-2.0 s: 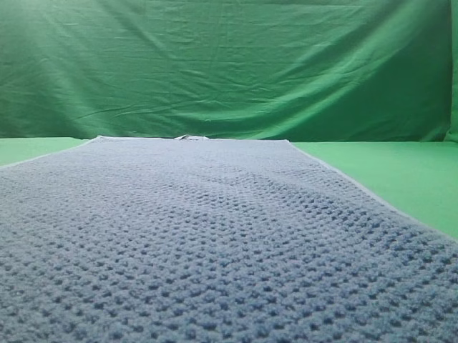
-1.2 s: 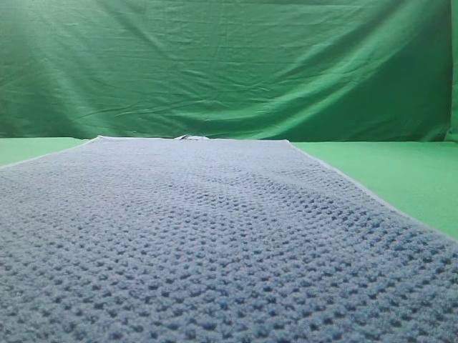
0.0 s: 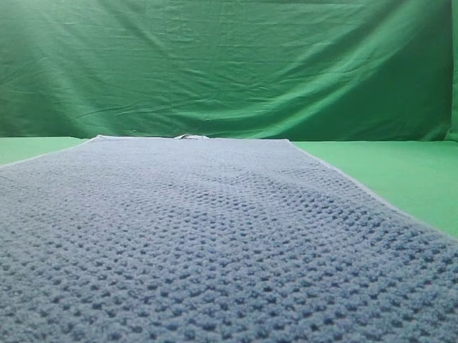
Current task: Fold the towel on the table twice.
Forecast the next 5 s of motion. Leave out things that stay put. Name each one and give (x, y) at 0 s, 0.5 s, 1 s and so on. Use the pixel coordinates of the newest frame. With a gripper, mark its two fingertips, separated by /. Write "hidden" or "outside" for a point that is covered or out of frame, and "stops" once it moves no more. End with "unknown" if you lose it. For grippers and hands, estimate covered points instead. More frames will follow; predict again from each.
blue waffle-knit towel: (218, 242) (218, 242) (218, 242) (218, 242) (218, 242) (218, 242) (218, 242) (218, 242) (218, 241) (218, 241) (214, 208)
left gripper: outside outside outside outside outside outside (0, 129)/(17, 124) (0, 146)/(41, 139) (1, 171)/(37, 167) (5, 171)/(20, 168) (18, 151)/(26, 149)
right gripper: outside outside outside outside outside (326, 106)/(335, 106) (298, 139)/(347, 137) (284, 165)/(352, 163) (286, 170)/(341, 171) (298, 169)/(315, 170) (304, 139)/(313, 139)

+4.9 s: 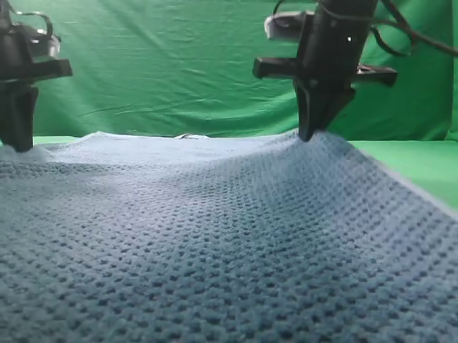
blue waffle-knit towel: (219, 236) (198, 120) (209, 25) (205, 48) (198, 60) (207, 68) (218, 73) (221, 83) (223, 104) (229, 136) (235, 148)
left gripper: (18, 151)/(26, 149) outside outside outside outside outside outside outside outside (21, 64)/(32, 58) (61, 102)/(70, 97)
right gripper: (304, 139)/(313, 139) outside outside outside outside outside outside outside outside (397, 46)/(406, 47) (356, 69)/(365, 70)

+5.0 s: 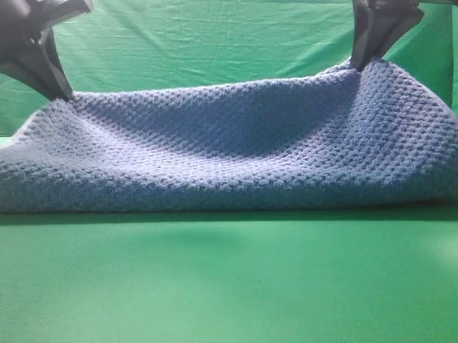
blue waffle-knit towel: (235, 148) (231, 157) (232, 158) (229, 169) stops
left gripper: (61, 102)/(70, 97) (69, 117)/(77, 112) (70, 120)/(78, 115) (41, 131)/(104, 109) outside outside outside outside outside outside outside
right gripper: (356, 69)/(365, 70) (345, 100)/(353, 100) (345, 105)/(353, 105) (332, 102)/(392, 97) outside outside outside outside outside outside outside

